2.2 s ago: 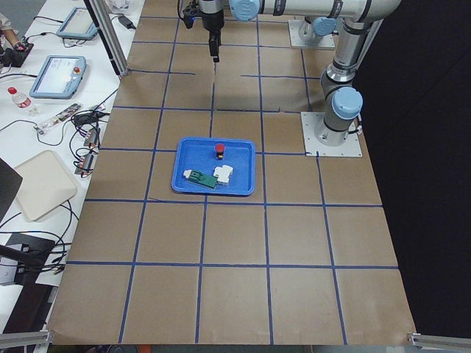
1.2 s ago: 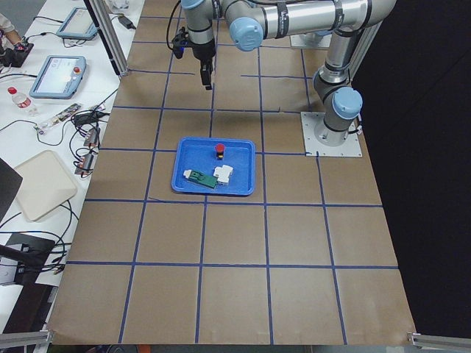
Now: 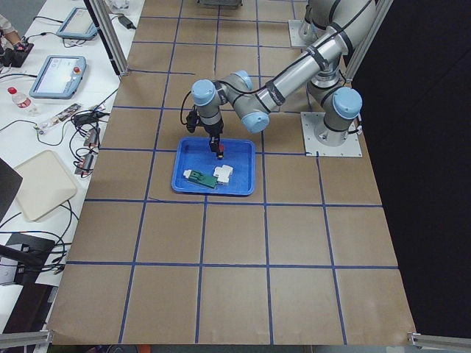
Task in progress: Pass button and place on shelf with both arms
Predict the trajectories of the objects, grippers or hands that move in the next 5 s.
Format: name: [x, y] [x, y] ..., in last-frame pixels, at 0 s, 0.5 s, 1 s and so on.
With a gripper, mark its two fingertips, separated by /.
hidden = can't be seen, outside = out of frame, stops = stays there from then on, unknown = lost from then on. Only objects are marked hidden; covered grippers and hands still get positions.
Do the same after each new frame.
red push button: [219, 152] [219, 152] [218, 143] [216, 132] [211, 101] hidden hidden hidden hidden hidden hidden
robot's left gripper: [218, 151]/[220, 134] [219, 156]/[221, 138] [218, 153]/[219, 144] [215, 140]/[216, 132] [209, 91]/[209, 82] [210, 38]/[208, 28] [214, 14]/[213, 5] [218, 10]/[217, 0] [221, 5]/outside [224, 1]/outside [223, 0]/outside

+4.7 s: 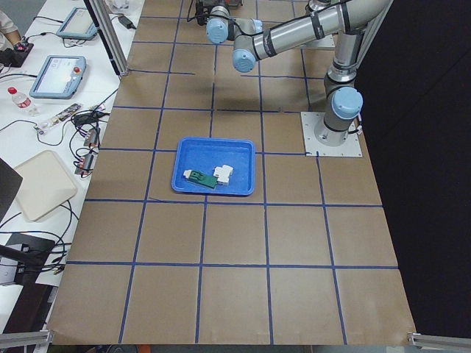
robot's left gripper: [224, 1]/outside outside outside outside outside outside [221, 10]/outside [213, 12]/outside [209, 37]/[206, 18] [207, 52]/[206, 35] [204, 58]/[205, 43]
robot's right gripper: outside outside outside outside outside/[230, 1] outside/[229, 0] outside outside outside outside outside

